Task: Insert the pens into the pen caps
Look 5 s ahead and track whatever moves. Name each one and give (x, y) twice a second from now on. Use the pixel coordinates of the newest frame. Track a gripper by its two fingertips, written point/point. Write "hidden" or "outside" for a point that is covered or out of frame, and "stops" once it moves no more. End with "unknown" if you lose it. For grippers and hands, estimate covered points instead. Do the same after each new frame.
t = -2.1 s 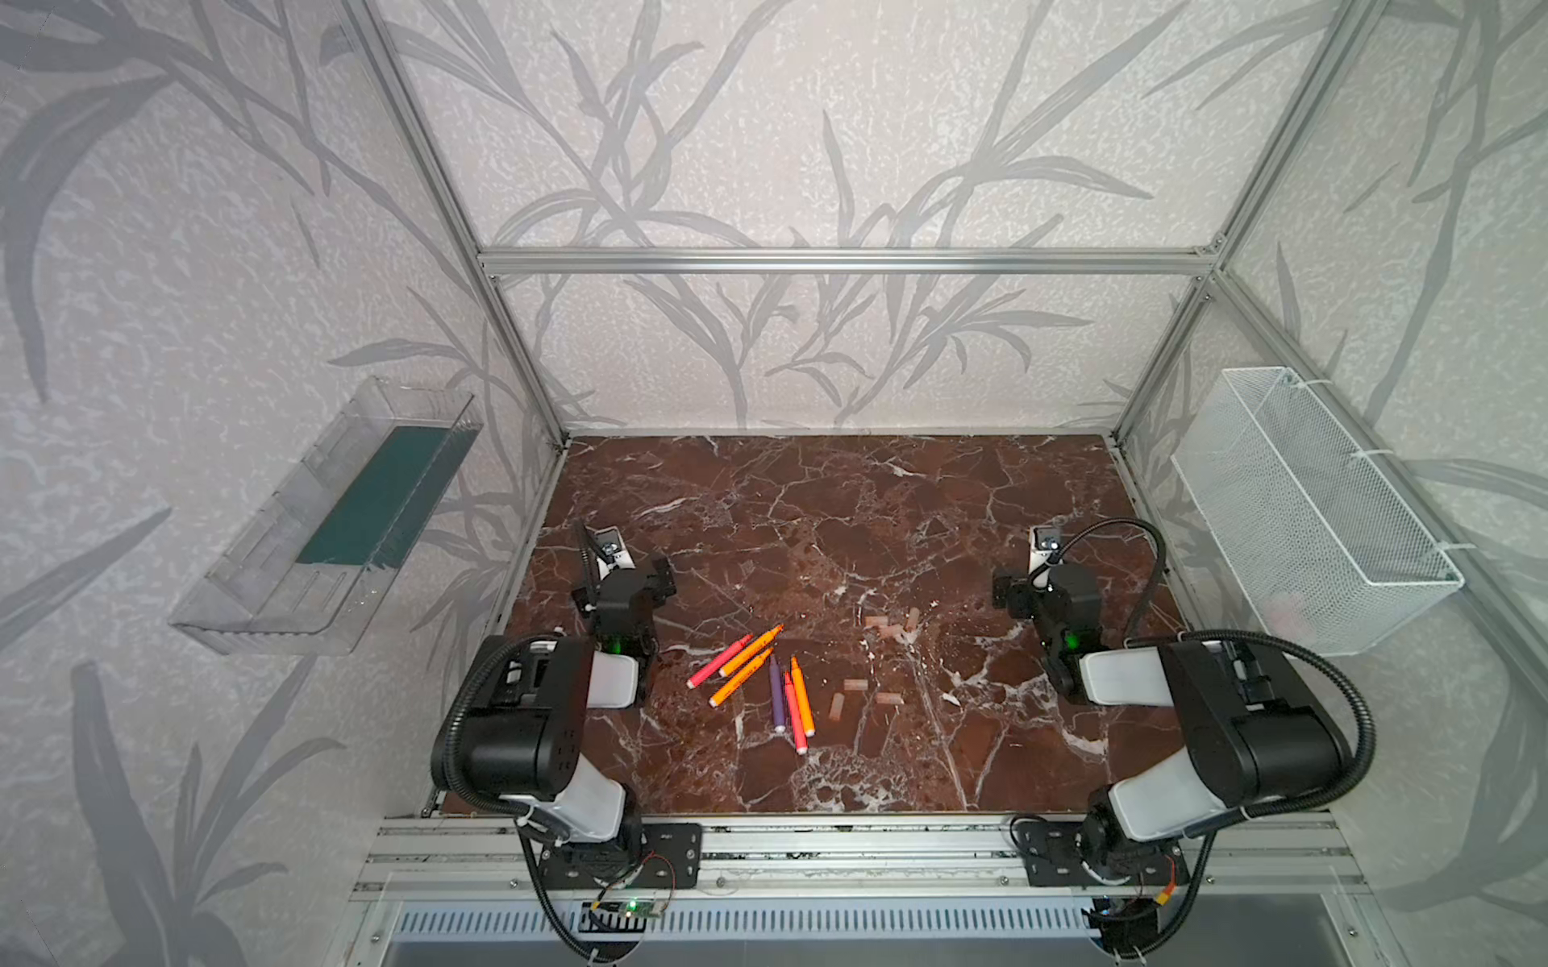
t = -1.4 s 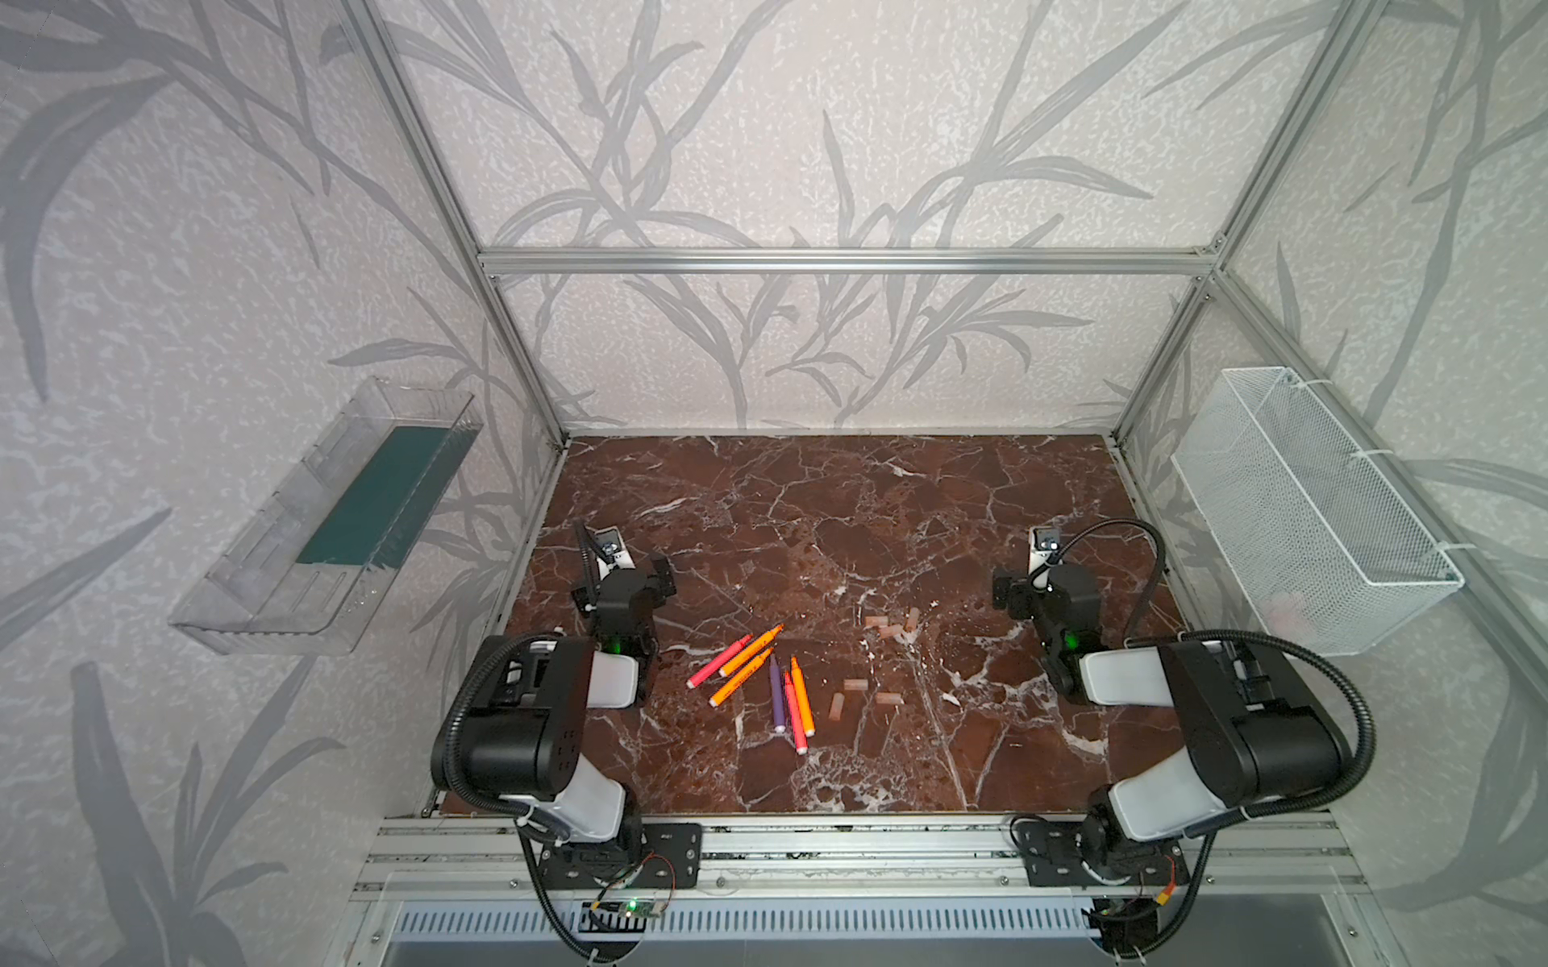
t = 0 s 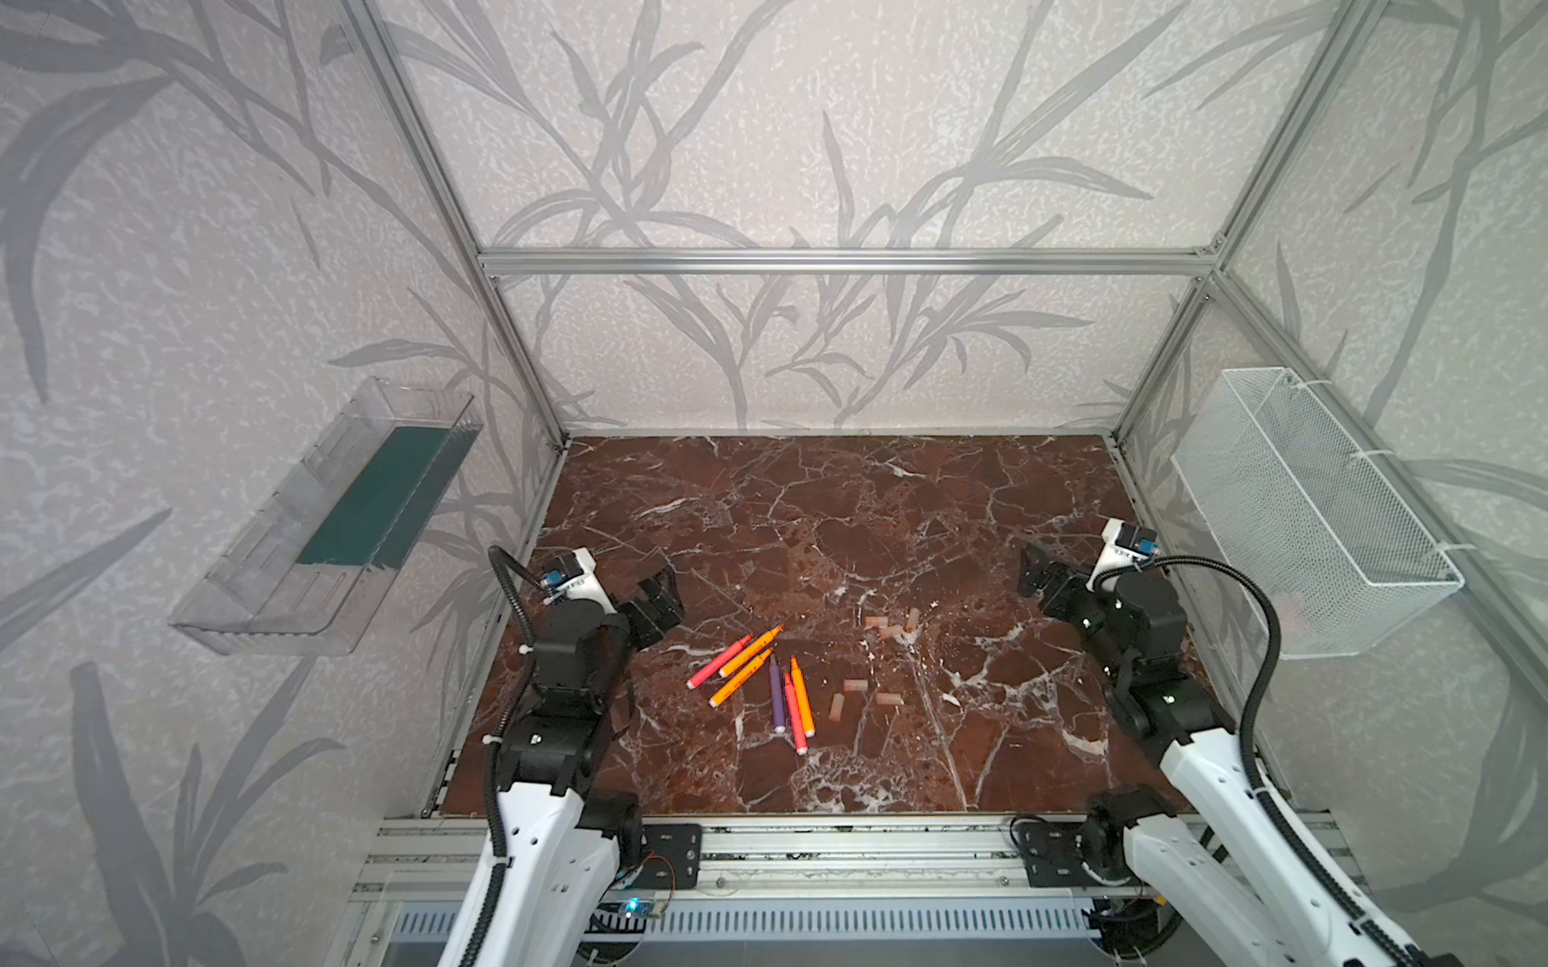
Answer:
orange highlighter pen: (740, 677) (740, 677) (740, 677) (740, 677) hidden hidden hidden hidden (769, 645) (791, 645) (815, 646)
left gripper: (641, 583)/(670, 571) (721, 635)/(743, 636) (732, 670)/(755, 685) (731, 672)/(755, 689) (732, 671)/(756, 688) (736, 669)/(757, 685) (740, 667)/(757, 680) (744, 667)/(757, 675) (757, 662)/(771, 666) (783, 661)/(796, 666) (805, 660)/(817, 668)
right gripper: (1021, 549)/(1042, 556) (1011, 579)/(1032, 573) (1011, 595)/(1028, 585) (1008, 595)/(1025, 585) (1005, 595)/(1022, 585) (1004, 595)/(1021, 585) (998, 594)/(1016, 586) (985, 593)/(1004, 587) (932, 615)/(954, 609) (863, 634)/(880, 624) (812, 643)/(824, 628)

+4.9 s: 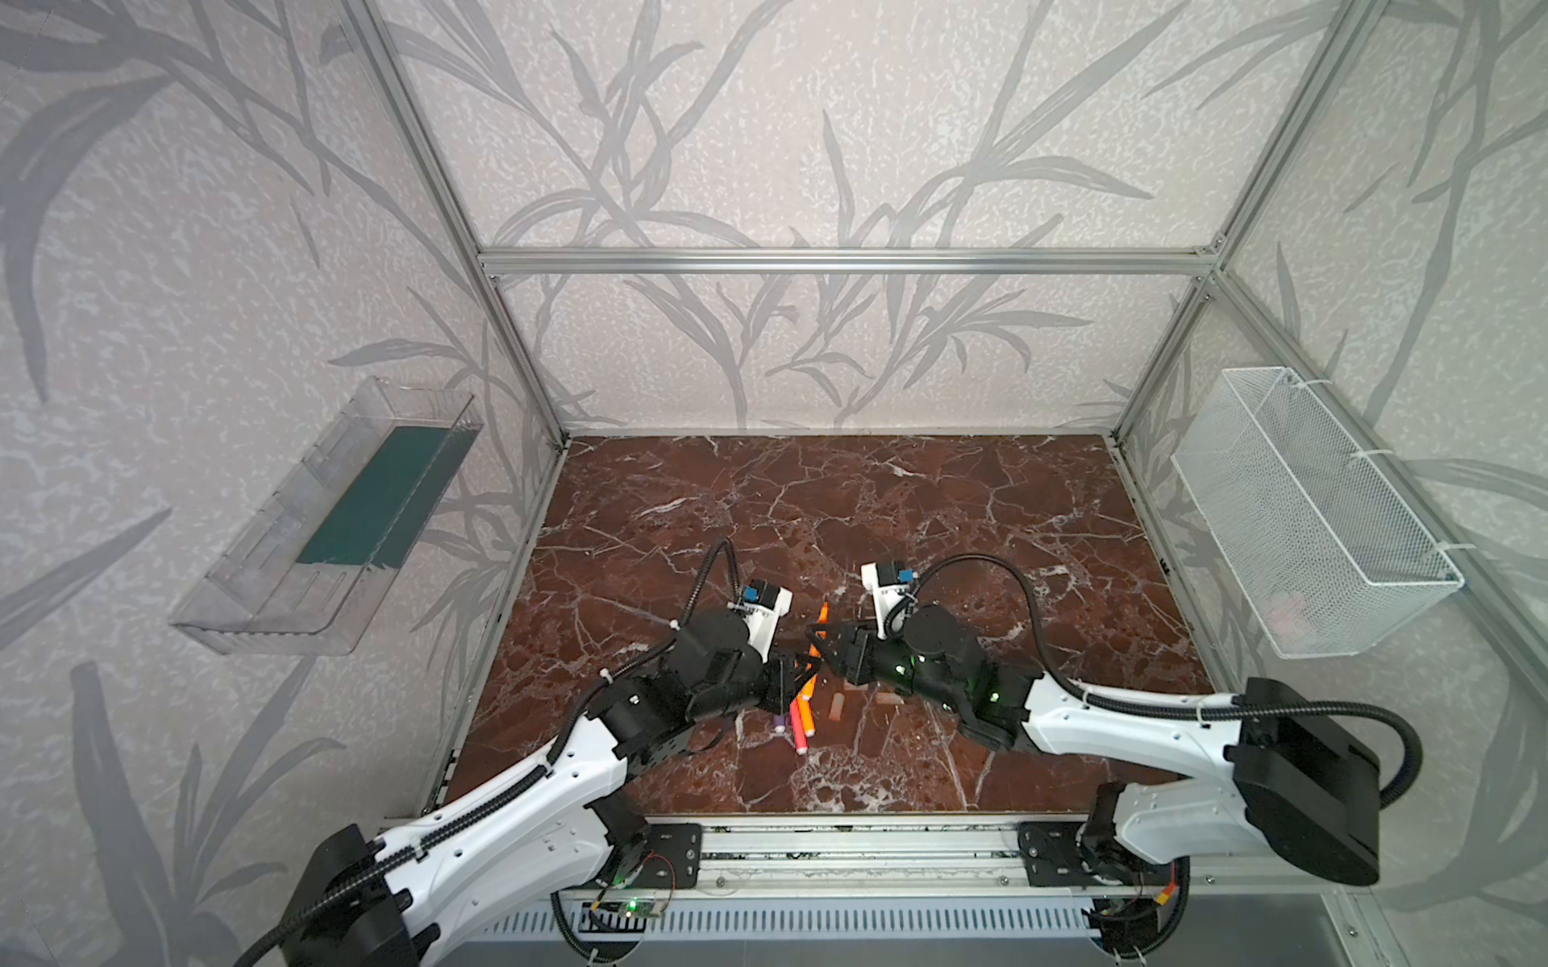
orange highlighter pen: (815, 645) (811, 650) (806, 648) (803, 651) (763, 659) (749, 664) (746, 662) (741, 658) (736, 655) (747, 655) (768, 655)
left gripper: (805, 660)/(817, 667) (803, 662)/(817, 669) (799, 662)/(814, 670) (795, 665)/(810, 672) (755, 673)/(772, 676) (742, 677)/(758, 679) (739, 677)/(754, 679) (734, 675)/(748, 677) (729, 672)/(743, 675) (740, 669)/(756, 672) (762, 665)/(780, 667)
right gripper: (813, 643)/(825, 629) (808, 641)/(821, 626) (802, 643)/(814, 626) (805, 644)/(817, 627) (874, 628)/(877, 609) (912, 626)/(922, 611) (918, 627)/(928, 612) (898, 630)/(914, 624) (897, 631)/(910, 628) (906, 625)/(918, 622) (919, 616)/(930, 612)

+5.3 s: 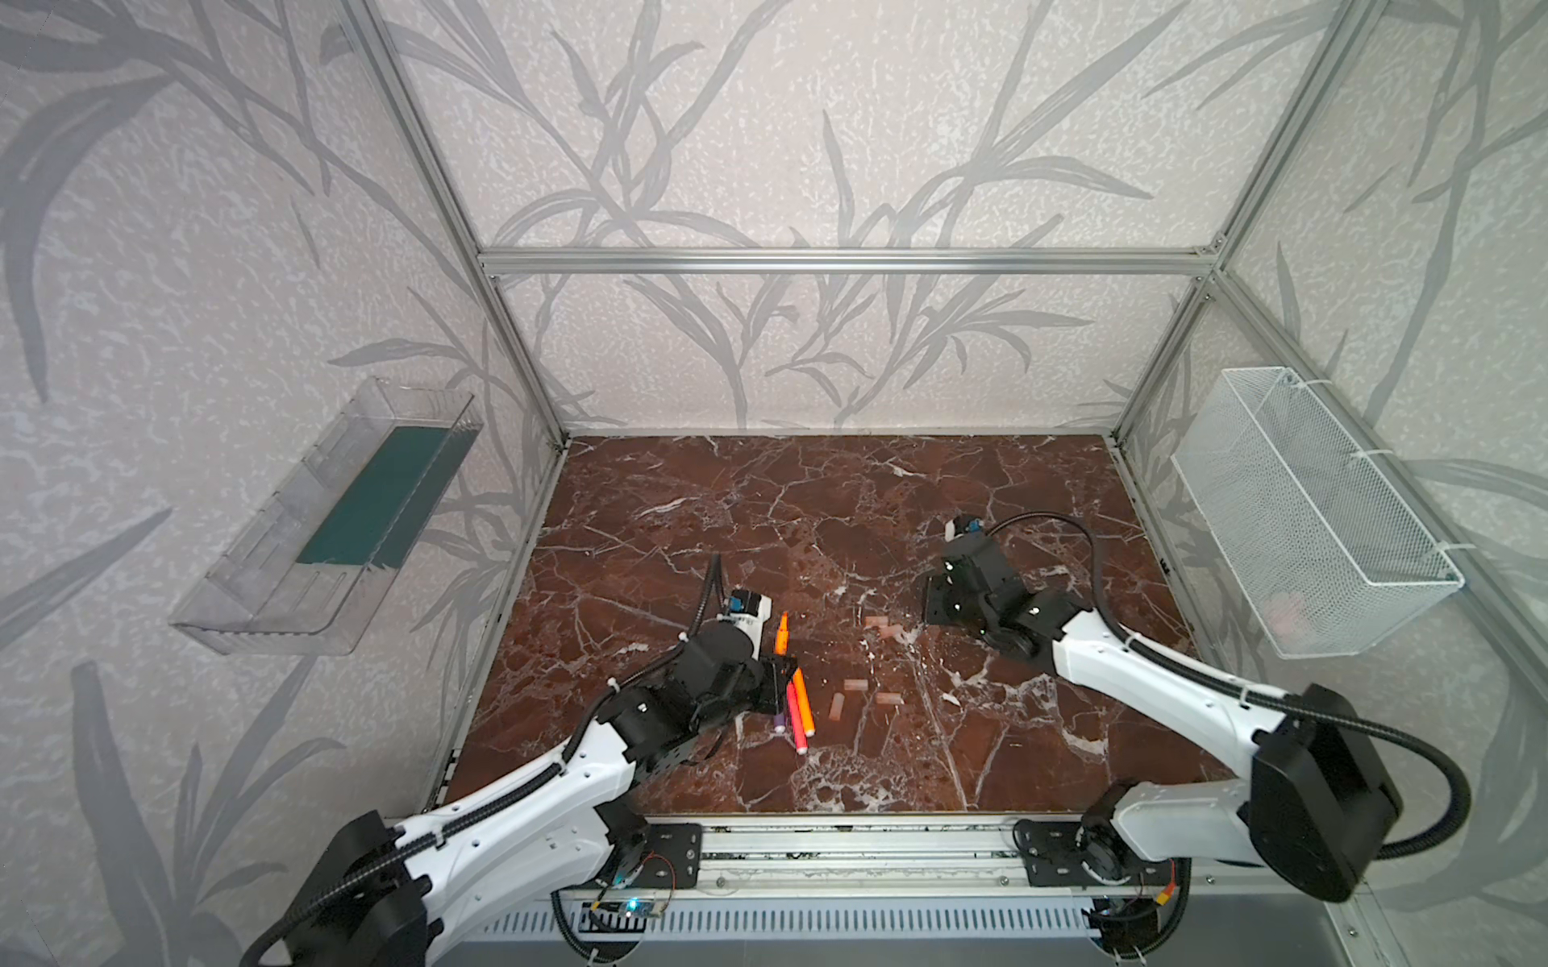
orange highlighter pen: (779, 655) (832, 662) (864, 664) (874, 662) (877, 664) (878, 664) (877, 662) (871, 659) (866, 657) (849, 631) (847, 631)
left gripper: (774, 662)/(793, 665) (828, 669)/(847, 675) (859, 670)/(879, 677) (869, 667)/(891, 674) (872, 669)/(894, 676) (873, 668)/(895, 676) (873, 666)/(894, 674) (870, 661)/(889, 671) (868, 657)/(884, 667) (851, 636)/(863, 648) (849, 636)/(861, 648)
right gripper: (926, 612)/(936, 607) (921, 603)/(929, 596) (910, 598)/(917, 591) (896, 599)/(904, 592) (890, 602)/(897, 595) (890, 602)/(898, 595) (891, 602)/(898, 595) (883, 605)/(891, 598) (875, 607)/(884, 600) (861, 636)/(873, 621) (859, 631)/(871, 619)

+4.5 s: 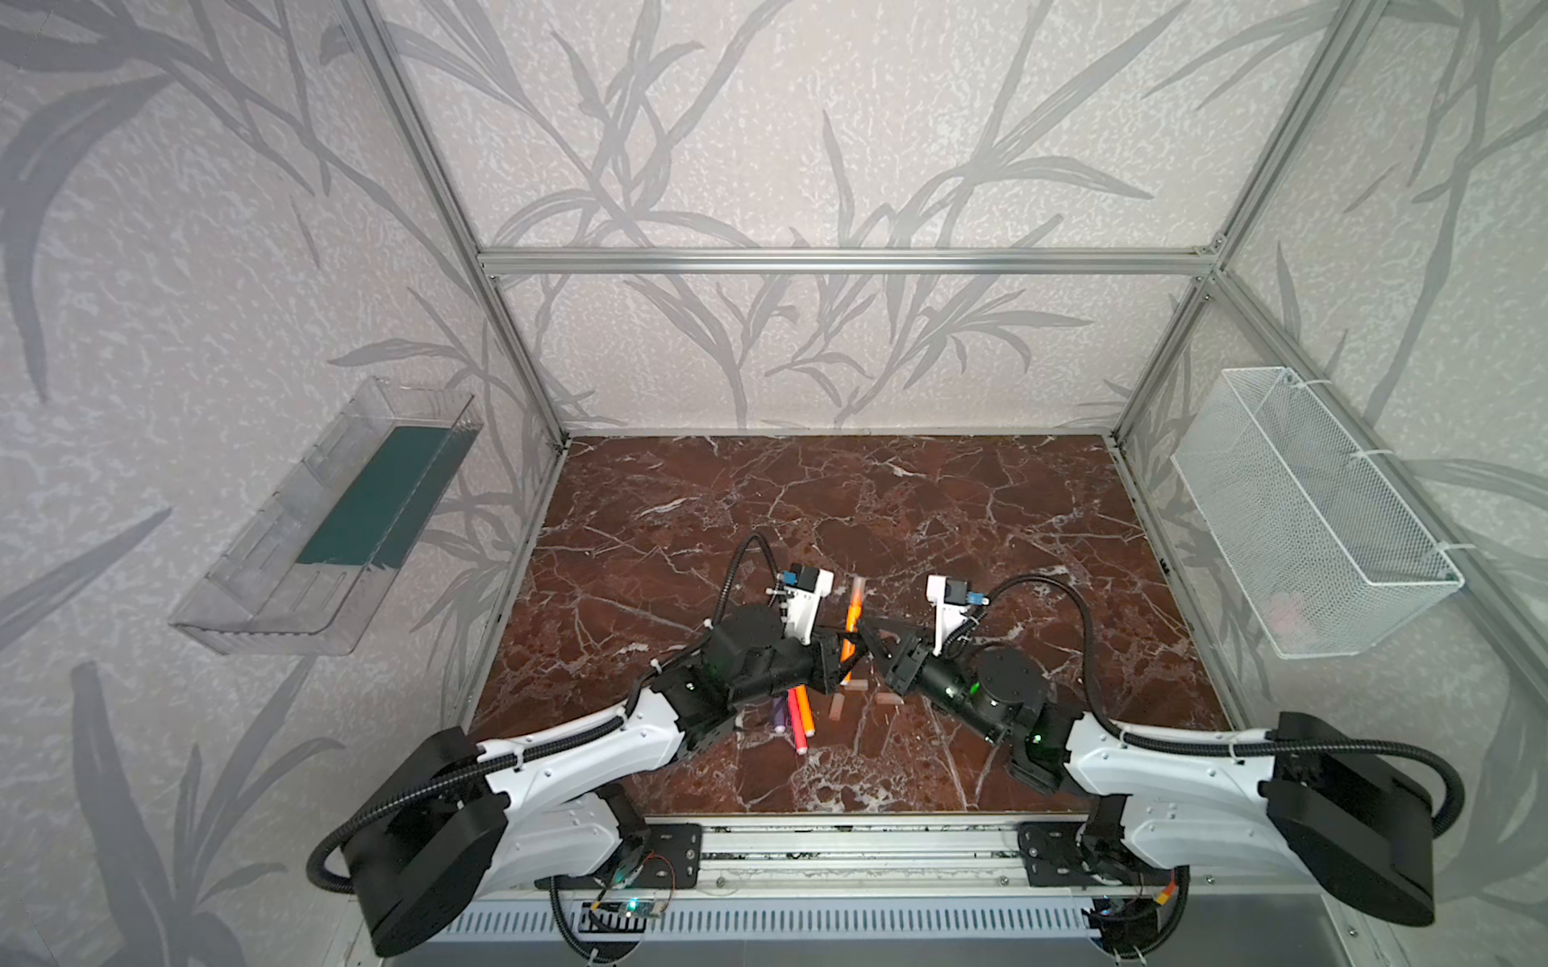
right gripper: (861, 636)/(873, 621) (859, 631)/(871, 619) (873, 612)/(888, 600) (857, 600)/(869, 588) (859, 600)/(870, 587) (859, 602)/(869, 590) (855, 608)/(865, 597) (854, 609)/(865, 597) (845, 620)/(858, 609) (838, 633)/(853, 625) (841, 632)/(857, 625)

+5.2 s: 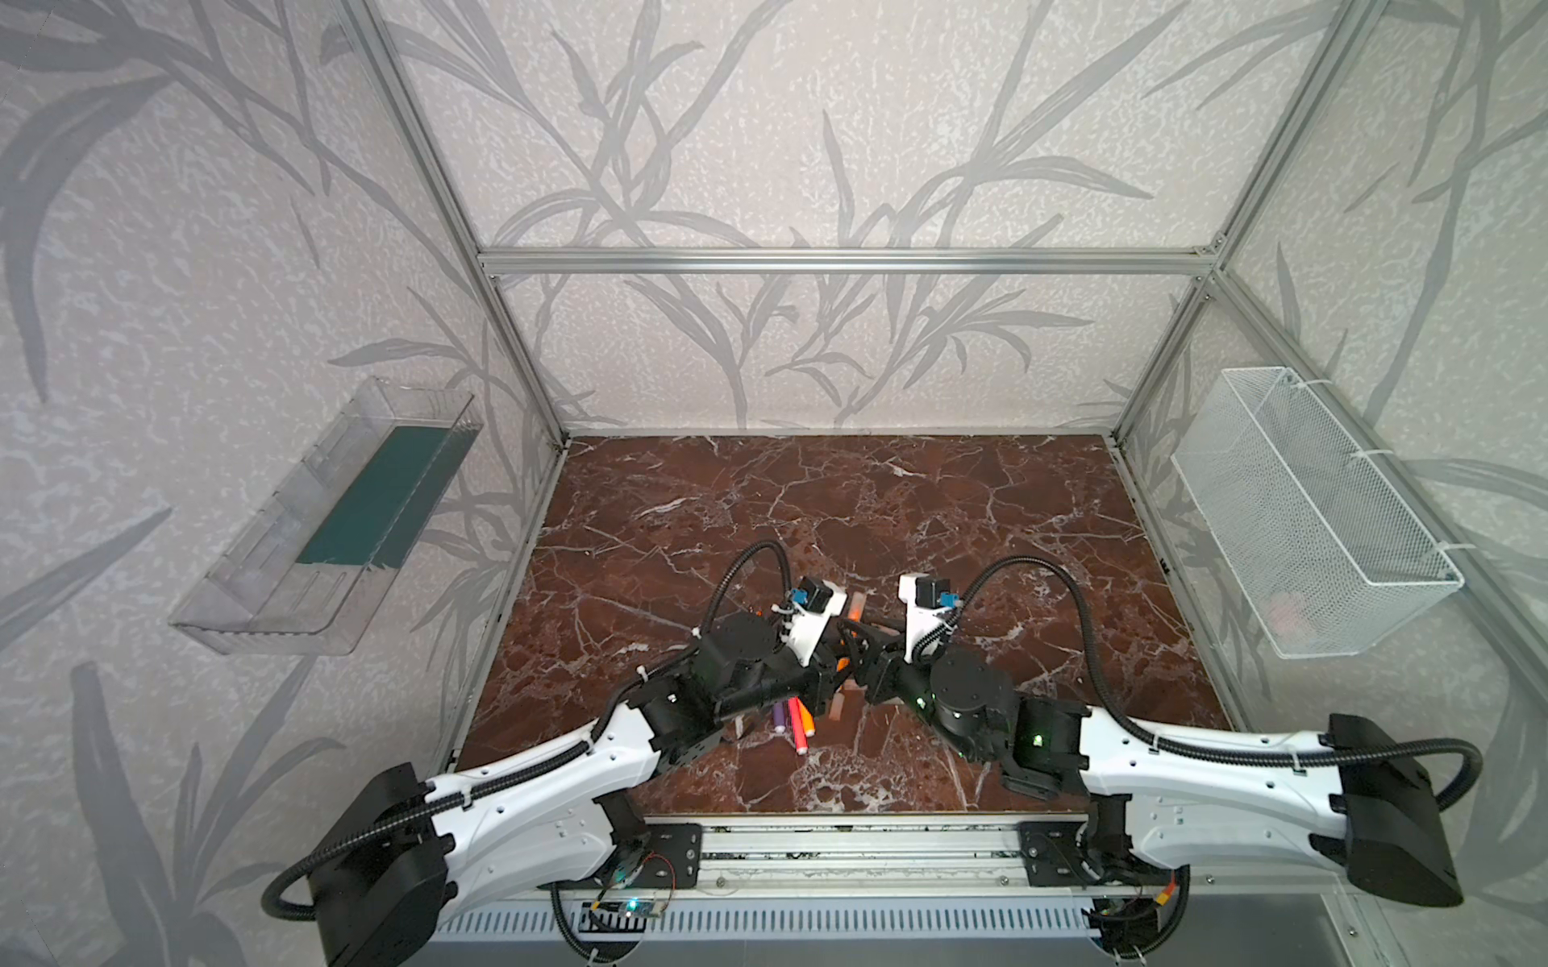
orange highlighter pen: (847, 645) (851, 655) (903, 660) (958, 677) stops
translucent pink pen cap: (856, 604) (863, 614) (907, 614) hidden hidden hidden (948, 643) stops
left gripper: (842, 658)/(854, 667) (847, 660)/(861, 674) (856, 650)/(878, 669) (801, 637)/(825, 631) (768, 645)/(795, 636) (760, 660)/(789, 658) (766, 674)/(795, 677) (772, 665)/(801, 673) (760, 648)/(789, 659) (750, 641)/(777, 653) (746, 641)/(767, 651)
right gripper: (842, 631)/(859, 624) (849, 631)/(866, 626) (895, 628)/(914, 628) (945, 654)/(962, 654) (943, 662)/(960, 662) (939, 659)/(959, 659) (946, 634)/(968, 633) (948, 622)/(970, 616) stops

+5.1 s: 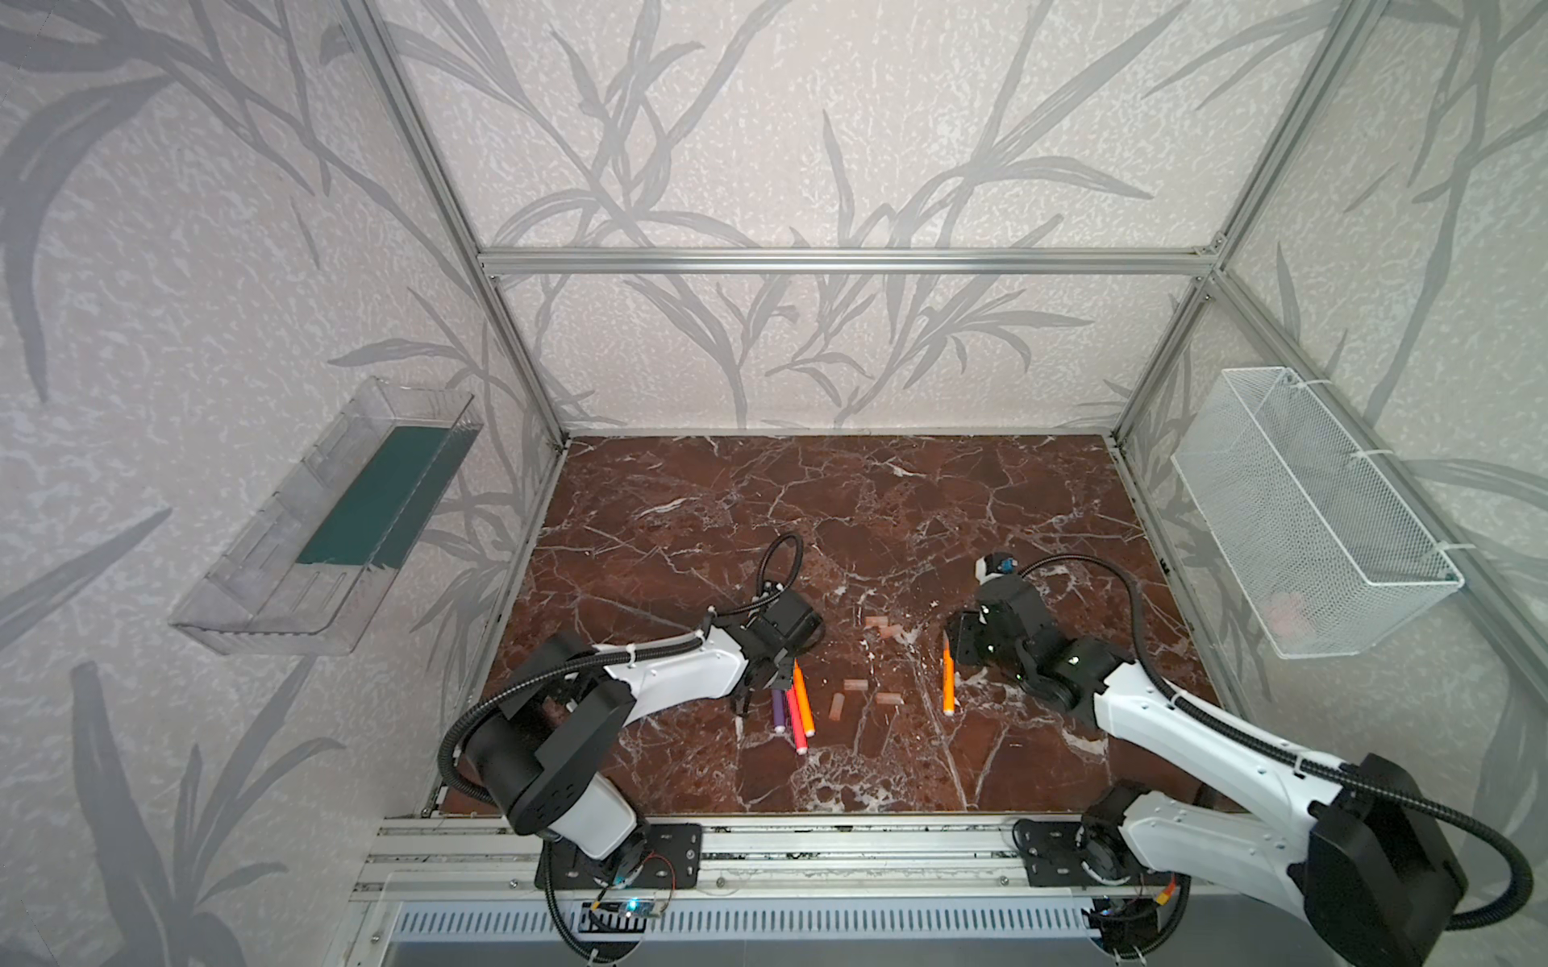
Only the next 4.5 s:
orange highlighter pen: hidden hidden hidden (827, 621) (837, 629) (835, 626) (828, 632) (819, 631) (816, 633) (795, 641)
left gripper: (745, 641)/(764, 650) (747, 641)/(762, 648) (778, 635)/(793, 639) (813, 641)/(827, 645) (822, 648)/(837, 653) (822, 645)/(837, 653) (816, 652)/(831, 657) (808, 653)/(822, 658) (806, 653)/(820, 658) (787, 659)/(803, 662)
right gripper: (946, 624)/(967, 616) (931, 617)/(953, 612) (898, 623)/(919, 613) (842, 631)/(859, 619) (827, 619)/(844, 607) (825, 614)/(842, 602) (823, 618)/(840, 606) (820, 620)/(837, 607) (820, 623)/(837, 609) (853, 622)/(870, 611)

